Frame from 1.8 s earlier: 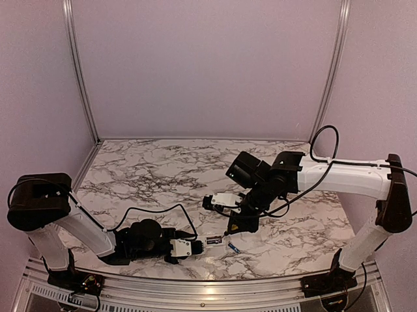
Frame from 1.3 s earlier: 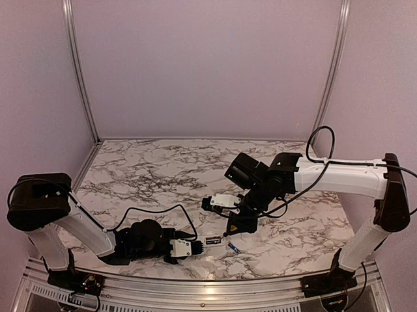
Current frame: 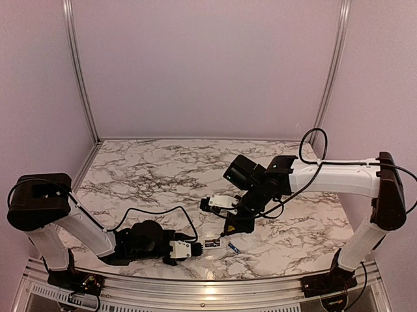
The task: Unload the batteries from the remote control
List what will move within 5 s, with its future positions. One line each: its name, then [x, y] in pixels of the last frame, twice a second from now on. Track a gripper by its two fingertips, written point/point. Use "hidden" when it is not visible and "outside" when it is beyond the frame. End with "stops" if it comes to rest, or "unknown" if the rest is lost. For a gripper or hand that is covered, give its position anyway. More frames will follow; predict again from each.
white remote control: [202, 245] [200, 244] [199, 243] [199, 242] [199, 242] [199, 241] [200, 239] [203, 233] stops
dark battery: [212, 244] [210, 243] [211, 245] [218, 263] [221, 276] [222, 280] stops
yellow-handled screwdriver: [229, 230] [228, 227] [228, 230] [228, 230] [228, 230] [228, 229] [231, 228] [237, 223] [247, 195] [262, 192] [270, 207]
robot's left gripper: [195, 238]/[196, 250] [193, 237]/[194, 248] [192, 237]/[193, 248] [192, 236]/[193, 247] [192, 236]/[193, 247] [192, 236]/[193, 247] [193, 234]/[194, 245] [195, 229]/[197, 241] stops
robot's right gripper: [226, 234]/[226, 230] [225, 231]/[225, 228] [223, 234]/[224, 231] [223, 235]/[224, 232] [223, 235]/[224, 232] [223, 234]/[224, 231] [225, 232]/[226, 230] [230, 228]/[231, 225] [238, 197]/[240, 194] [258, 188]/[261, 186] [268, 204]/[271, 203]

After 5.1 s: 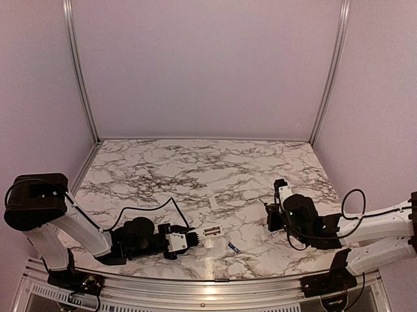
white remote control: [201, 234] [201, 234] [201, 233] [200, 228] [196, 197] [187, 192] [191, 198] [194, 202] stops
yellow-handled screwdriver: [271, 211] [267, 218] [264, 221] stops
robot's left gripper: [193, 229]/[196, 240] [193, 229]/[196, 240] [192, 228]/[195, 239] [191, 223]/[194, 235] [187, 196]/[196, 204] [179, 191]/[189, 195] [186, 200]/[195, 203] [187, 203]/[197, 207] [179, 200]/[199, 209] [170, 190]/[194, 199] [147, 177]/[173, 182]
robot's right gripper: [267, 207]/[270, 206] [263, 216]/[267, 216] [258, 220]/[265, 219] [251, 219]/[265, 217] [247, 202]/[271, 199] [250, 202]/[274, 199] [255, 202]/[279, 200] [258, 202]/[282, 201] [258, 201]/[283, 200] [257, 200]/[282, 196] [271, 175]/[294, 173]

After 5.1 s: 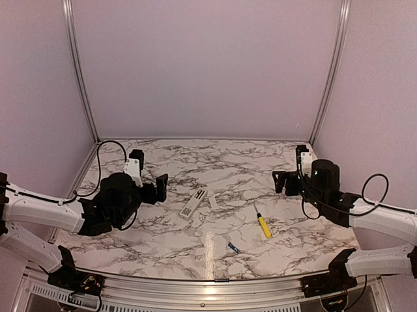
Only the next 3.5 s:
robot's left gripper: [140, 173]/[167, 176] [88, 163]/[115, 158] [68, 175]/[90, 168] [70, 169]/[92, 162] [73, 166]/[95, 161] [77, 166]/[100, 162] stops
robot's right gripper: [273, 173]/[297, 172] [288, 161]/[311, 161] [300, 167]/[323, 168] [305, 170]/[329, 171] [298, 183]/[321, 180] stops

